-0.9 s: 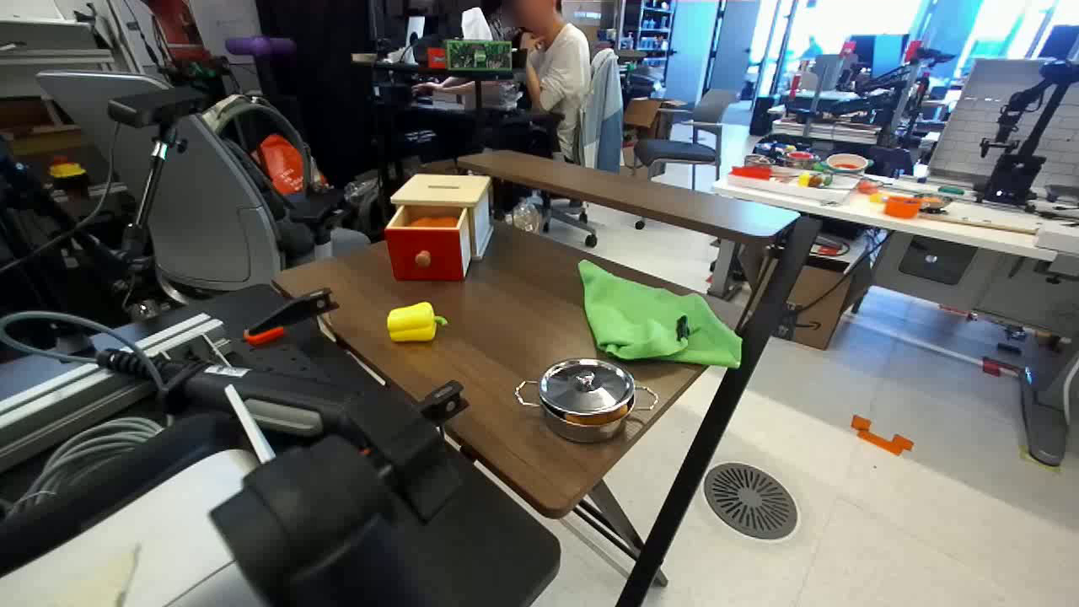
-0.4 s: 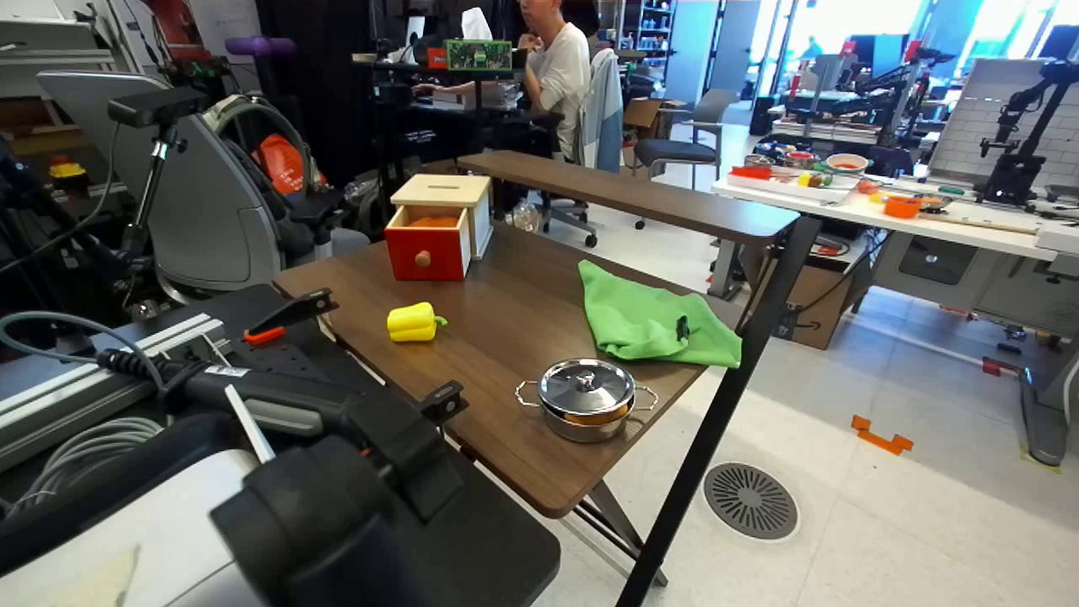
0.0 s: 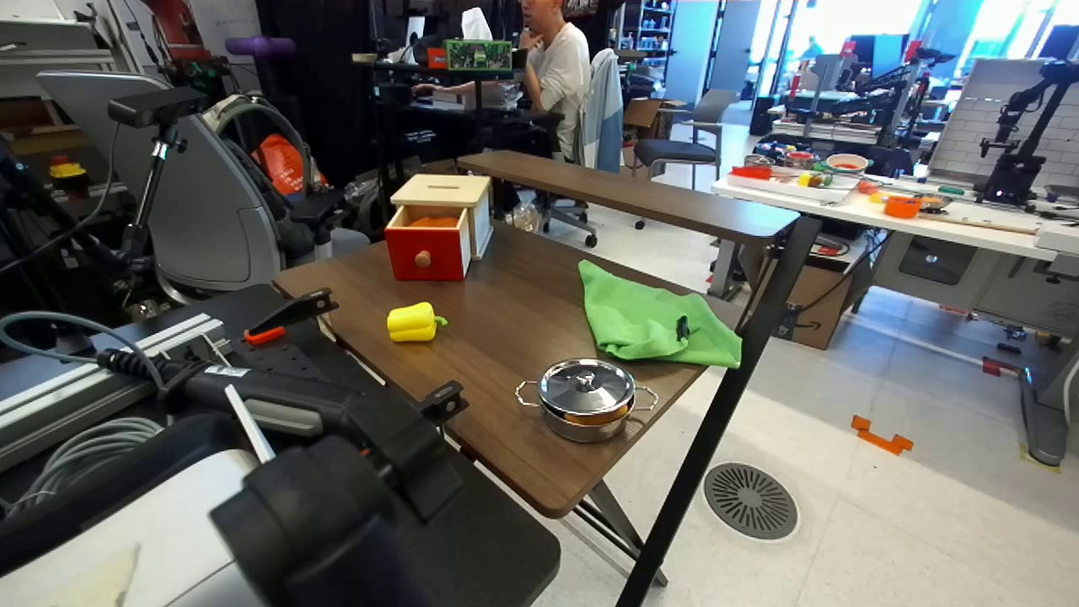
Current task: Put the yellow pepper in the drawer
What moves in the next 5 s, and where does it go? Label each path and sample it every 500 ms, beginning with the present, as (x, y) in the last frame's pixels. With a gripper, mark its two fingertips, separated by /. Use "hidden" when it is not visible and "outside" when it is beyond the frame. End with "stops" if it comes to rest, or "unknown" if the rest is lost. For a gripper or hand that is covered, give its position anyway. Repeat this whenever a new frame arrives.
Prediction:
yellow pepper: (415, 322) (415, 322) (415, 322) (415, 322) (415, 322) (414, 324) (410, 327) (410, 322) (415, 320) (429, 264) (440, 199)
gripper: outside/(337, 8) (415, 118)/(401, 119) (406, 212)/(402, 195) (384, 278)/(388, 250) (407, 324)/(411, 291) (427, 337)/(429, 304) (428, 335)/(429, 304) (426, 341)/(427, 321) (431, 339)/(432, 321) (449, 282)/(449, 264) (461, 213)/(458, 196)

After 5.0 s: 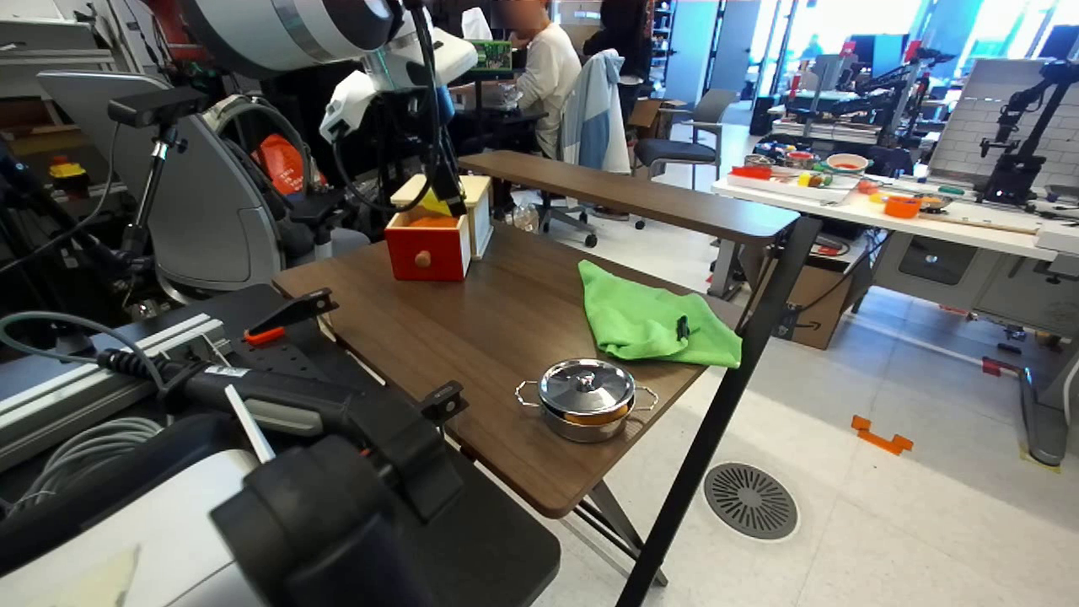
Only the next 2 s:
yellow pepper: (440, 199) (443, 188) (440, 202) (437, 209) (434, 222)

